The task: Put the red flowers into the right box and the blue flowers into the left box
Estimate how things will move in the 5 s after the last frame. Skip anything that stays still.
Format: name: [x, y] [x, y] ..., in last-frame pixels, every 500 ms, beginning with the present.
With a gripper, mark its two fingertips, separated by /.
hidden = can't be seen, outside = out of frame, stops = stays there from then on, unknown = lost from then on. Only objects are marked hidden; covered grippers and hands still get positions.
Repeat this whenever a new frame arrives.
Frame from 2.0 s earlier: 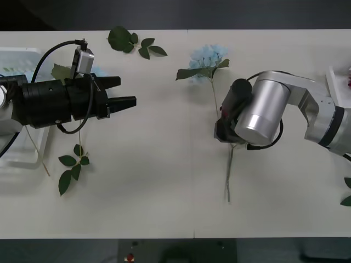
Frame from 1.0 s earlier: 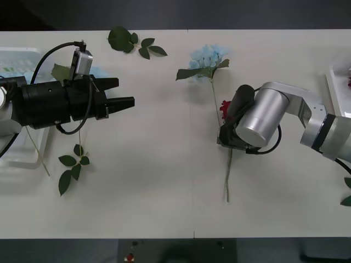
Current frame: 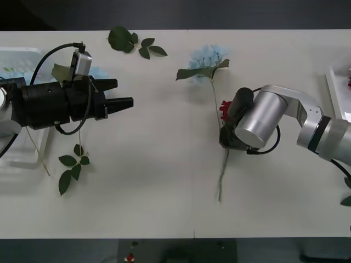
red rose: [230, 139] [230, 140] [258, 116] [320, 88] hidden hidden hidden hidden [349, 102] stops
robot's left gripper: [132, 100]/[118, 83] [131, 100]/[117, 84] [131, 101]/[117, 83] [131, 101]/[117, 83] [129, 95]/[114, 76] [127, 96]/[113, 77] [125, 95]/[111, 77] [128, 101]/[114, 84] [114, 100]/[102, 84] [116, 99]/[104, 85] [120, 99]/[108, 85]
robot's right gripper: [225, 143]/[243, 145] [234, 144]/[234, 144] [257, 118]/[257, 118] [342, 91]/[342, 91] outside outside outside outside [306, 70]/[334, 66] [239, 71]/[264, 68] [211, 81]/[235, 75]

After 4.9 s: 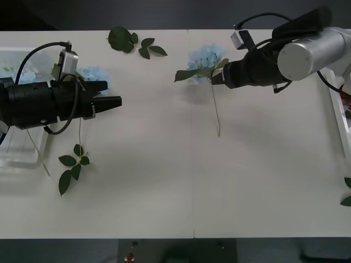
blue hydrangea: [207, 79] [207, 79] [207, 79] [208, 78] [214, 58] [220, 27] [207, 24] [178, 25] [157, 27] stops
robot's left gripper: [120, 99]/[108, 85] [120, 99]/[108, 85] [120, 100]/[107, 86] [120, 101]/[107, 86] [120, 102]/[107, 87] [126, 101]/[113, 86] [153, 87]/[138, 78] [160, 86]/[146, 78] [179, 83]/[163, 72] [186, 92]/[176, 83] [178, 82]/[178, 82]
robot's right gripper: [213, 81]/[237, 75] [203, 88]/[227, 83] [205, 94]/[221, 89] [214, 91]/[214, 91] [213, 74]/[213, 74] [233, 40]/[233, 40] [209, 38]/[209, 38] [182, 37]/[182, 37] [161, 42]/[161, 42] stops

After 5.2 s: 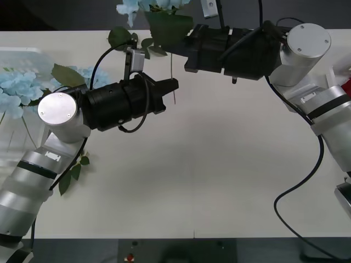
blue hydrangea: [159, 25] [137, 12] [37, 15] [4, 15] [1, 16] hidden hidden hidden hidden hidden hidden
robot's left gripper: [177, 82]/[177, 82] [159, 76]/[159, 76] [72, 78]/[72, 78] outside outside outside outside outside [39, 114]/[23, 107] [101, 112]/[89, 96] [120, 100]/[110, 84]
robot's right gripper: [160, 42]/[162, 40] [175, 62]/[183, 48] [226, 84]/[226, 64] [254, 112]/[251, 89] [251, 104]/[251, 81] [251, 105]/[252, 82] [251, 105]/[252, 82] [251, 106]/[251, 81] stops

